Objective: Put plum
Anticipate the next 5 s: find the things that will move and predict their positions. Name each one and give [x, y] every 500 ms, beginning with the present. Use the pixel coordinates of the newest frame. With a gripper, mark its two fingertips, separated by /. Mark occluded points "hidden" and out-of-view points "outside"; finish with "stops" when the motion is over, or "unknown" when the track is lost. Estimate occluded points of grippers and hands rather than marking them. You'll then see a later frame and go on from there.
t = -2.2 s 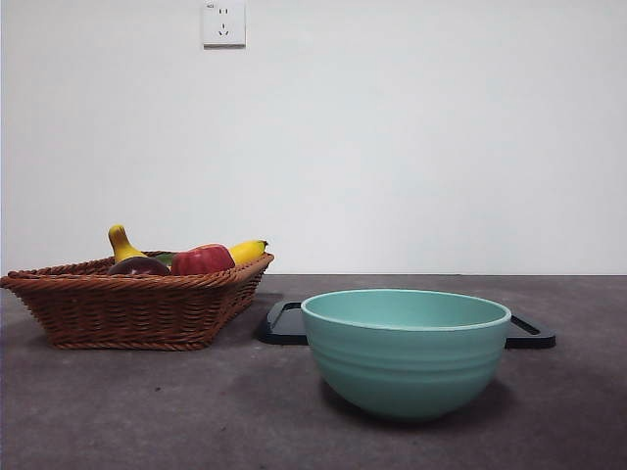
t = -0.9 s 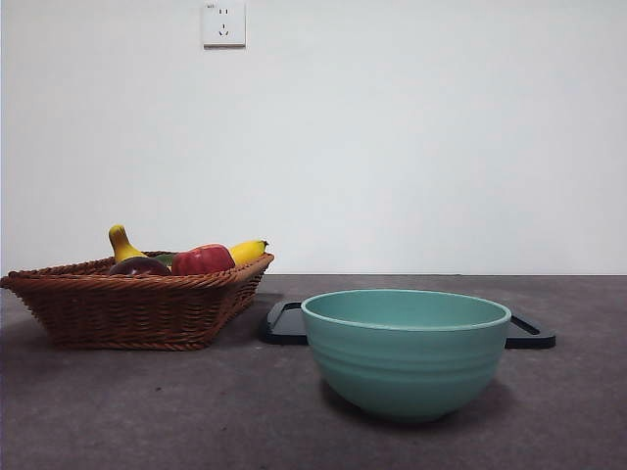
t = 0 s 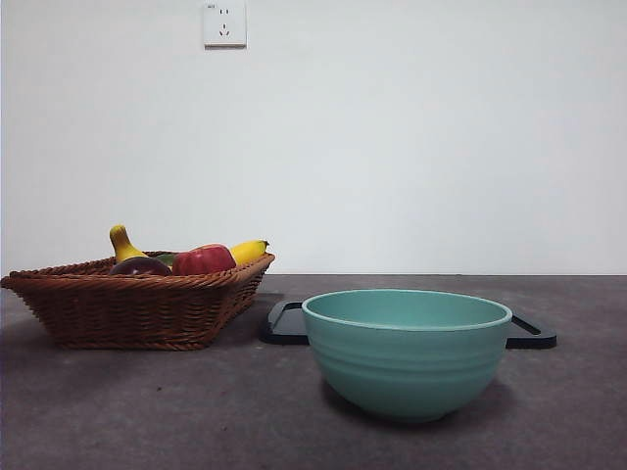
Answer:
dark purple plum: [140, 285] [140, 285] [140, 285] [140, 285] [132, 282] [231, 187] [346, 223] [398, 325] [406, 333] stops
left gripper: outside [15, 87]/[86, 40] [95, 205]/[164, 187] [110, 278]/[178, 275] [106, 281]/[165, 282] [199, 186]/[264, 175] [314, 222]/[389, 220] [367, 323]/[449, 334] [369, 275]/[452, 273] [282, 107]/[356, 85] [145, 60]/[187, 0]

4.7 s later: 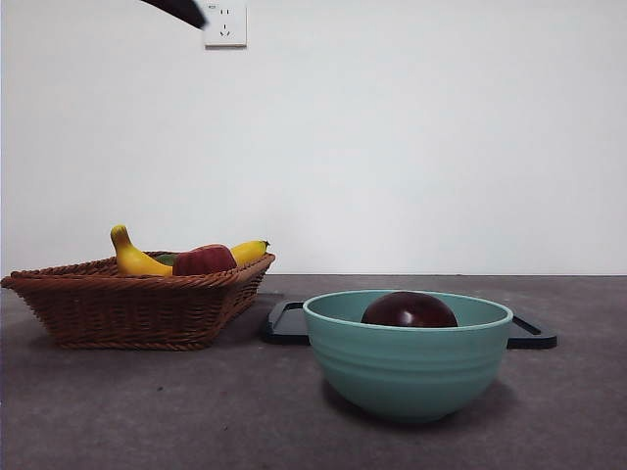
dark purple plum: [409, 334] [409, 334] [409, 334] [409, 334] [409, 334] [409, 334] [399, 288] [392, 229] [398, 253] [393, 285] [393, 287]
teal bowl: [407, 353] [407, 353] [407, 353] [407, 353] [407, 353] [407, 353] [398, 304] [390, 239] [394, 261] [389, 292] [388, 296]
left gripper: [204, 25]/[269, 0] [108, 82]/[135, 0] [71, 104]/[83, 0] stops
right gripper: outside outside outside [511, 157]/[576, 210] [477, 229]/[537, 259] [452, 312]/[491, 319] [446, 290]/[461, 292] [433, 227]/[444, 229] [433, 249]/[442, 250] [427, 280]/[438, 282] [423, 268]/[443, 271]

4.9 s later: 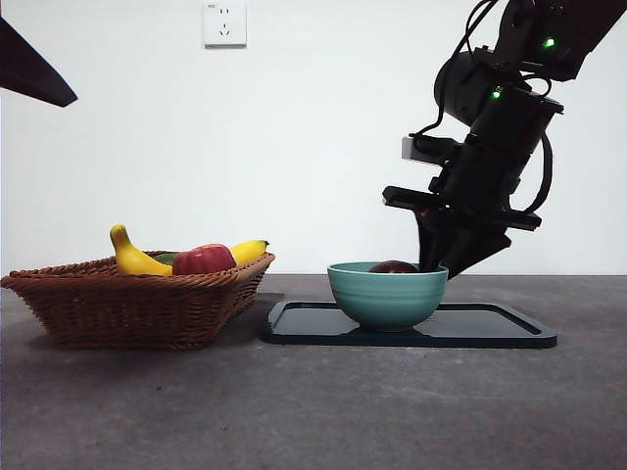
left gripper: [73, 102]/[86, 0] [76, 100]/[89, 0] [79, 98]/[91, 0] [79, 98]/[92, 0] [79, 98]/[92, 0] [79, 98]/[92, 0] [81, 98]/[95, 0] [120, 96]/[161, 3] [210, 105]/[268, 33] [326, 163]/[385, 129] [359, 241]/[417, 229]
right gripper: [422, 282]/[440, 284] [424, 215]/[454, 222] [427, 147]/[467, 160] [439, 79]/[481, 103] [504, 43]/[545, 80] [578, 49]/[615, 92] [587, 50]/[622, 98] stops

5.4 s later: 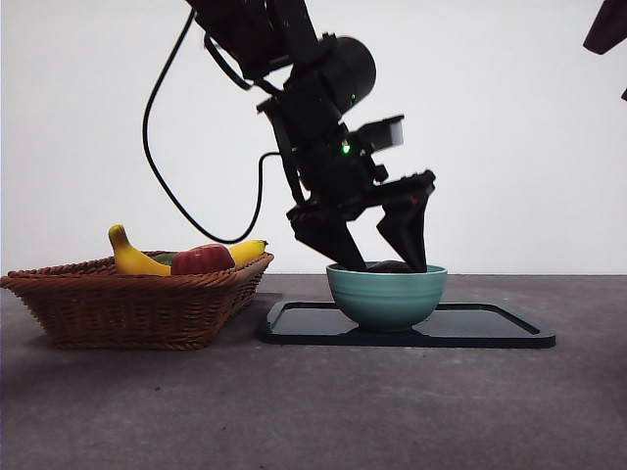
dark purple plum: [393, 287] [393, 287] [390, 257] [333, 125] [189, 15] [116, 134] [126, 228] [132, 283] stops
left gripper: [365, 275]/[424, 277] [368, 279]/[420, 280] [368, 247]/[412, 248] [362, 193]/[408, 192] outside [84, 117]/[136, 110] [94, 212]/[151, 213] [99, 266]/[163, 274] [86, 53]/[152, 0] [30, 28]/[78, 0] [30, 28]/[78, 0]
right gripper: [589, 50]/[624, 98] [589, 50]/[624, 98] [590, 51]/[625, 99] [595, 39]/[625, 88] [604, 17]/[625, 68] [605, 13]/[625, 64] [605, 12]/[625, 64] [605, 12]/[625, 64] [595, 5]/[624, 58] [594, 5]/[624, 59] [578, 8]/[616, 59]

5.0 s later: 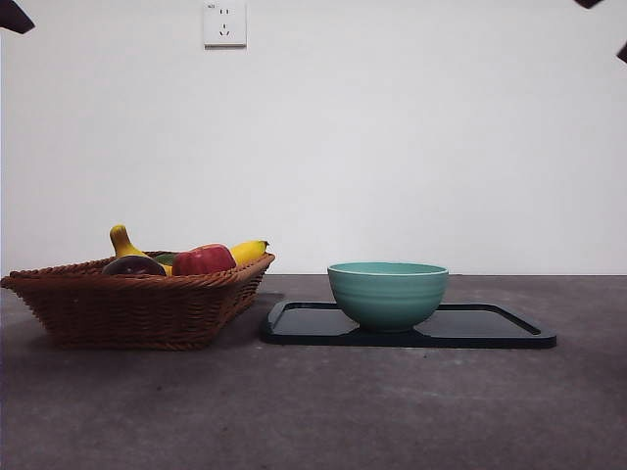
teal bowl: [388, 296] [388, 296] [388, 296] [391, 284] [403, 200] [427, 146] [415, 287] [405, 352] stops
right gripper: [583, 5]/[620, 58] [473, 69]/[522, 95] [430, 230]/[474, 242] [434, 275]/[450, 283] [449, 194]/[458, 196] [483, 136]/[498, 141] [461, 269]/[478, 272] [446, 322]/[473, 326] [451, 205]/[523, 225] [543, 0]/[582, 60] [568, 0]/[600, 57]

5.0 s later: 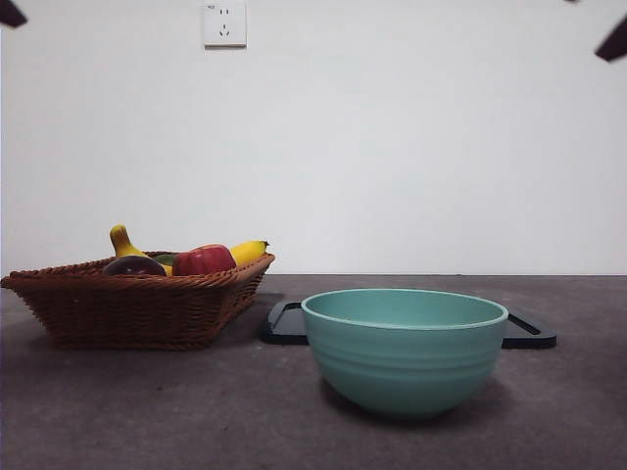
right gripper: [569, 0]/[601, 57] [574, 20]/[583, 32] [574, 20]/[583, 32] [574, 20]/[583, 32] [574, 20]/[583, 32] [574, 20]/[582, 32] [573, 19]/[582, 32] [572, 19]/[581, 31] [572, 19]/[581, 31] [591, 17]/[600, 28] [613, 14]/[622, 25]

